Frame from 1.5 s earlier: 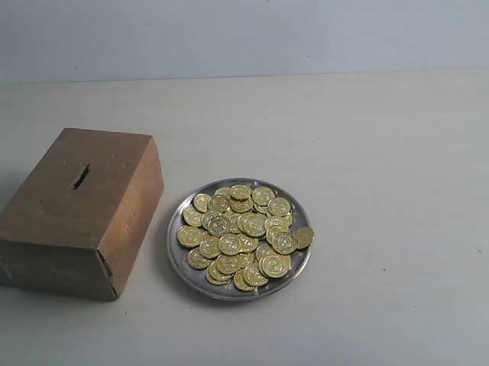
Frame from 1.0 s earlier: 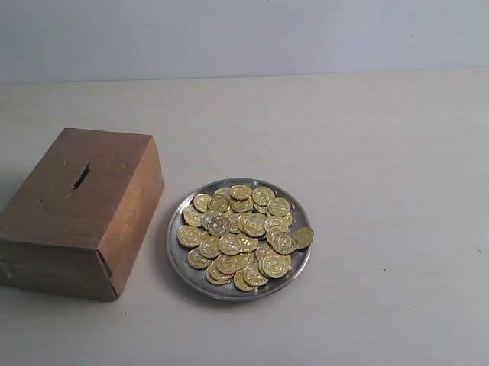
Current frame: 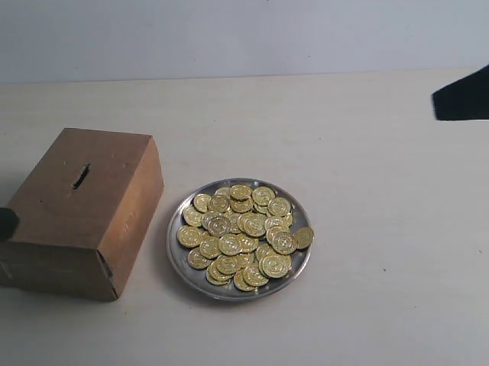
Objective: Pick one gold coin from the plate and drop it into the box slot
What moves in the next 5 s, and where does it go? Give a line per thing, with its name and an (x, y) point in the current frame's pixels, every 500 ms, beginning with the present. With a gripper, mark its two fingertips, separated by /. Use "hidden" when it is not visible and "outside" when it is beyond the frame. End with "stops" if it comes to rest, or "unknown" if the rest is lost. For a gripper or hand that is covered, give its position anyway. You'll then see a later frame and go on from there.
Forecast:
robot's left gripper: (12, 220)/(13, 221) (64, 243)/(64, 243) (66, 240)/(66, 240) stops
robot's right gripper: (435, 103)/(435, 103) (302, 194)/(302, 194) (227, 229)/(247, 211) (206, 253)/(239, 227) (204, 258)/(235, 236) (211, 254)/(239, 233) (212, 252)/(240, 231) (213, 255)/(241, 234) (212, 262)/(239, 239) (214, 261)/(237, 242) (216, 258)/(235, 239)

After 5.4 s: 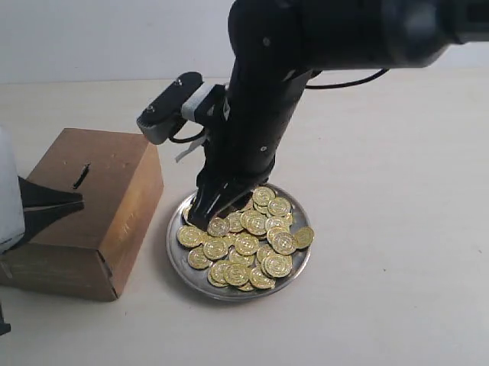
gold coin: hidden hidden hidden hidden hidden hidden (142, 189) (73, 156) (56, 158) (71, 166) (77, 161)
robot's left gripper: (80, 200)/(81, 204) (159, 213)/(145, 263) (186, 222)/(172, 276) (180, 208)/(169, 262) (194, 214)/(188, 242) (185, 240)/(184, 243) (164, 220)/(164, 223) (21, 106)/(23, 106) (60, 169)/(62, 170) (76, 170)/(77, 171) (79, 164)/(80, 164)
robot's right gripper: (214, 216)/(230, 191) (189, 265)/(196, 230) (177, 280)/(182, 243) (160, 273)/(167, 235) (161, 271)/(168, 233) (154, 276)/(163, 231) (223, 109)/(235, 84) (409, 10)/(409, 10) (439, 174)/(439, 174) (442, 163)/(442, 163) (441, 163)/(441, 163)

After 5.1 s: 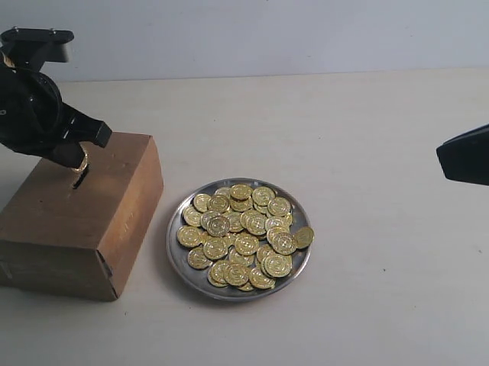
gold coin: (79, 159) (80, 169) (79, 172) hidden hidden hidden hidden hidden hidden hidden hidden
robot's left gripper: (79, 164)/(80, 164) (79, 172)/(81, 173) (77, 173)/(82, 174) (87, 99)/(88, 100) (16, 233)/(17, 234) (10, 228)/(11, 229) (12, 232)/(13, 232) outside outside outside outside
robot's right gripper: (440, 165)/(440, 164) (439, 167)/(439, 166) (439, 167)/(439, 166) (456, 52)/(457, 52) (463, 210)/(464, 210) (436, 251)/(436, 251) (436, 251)/(436, 251) outside outside stops

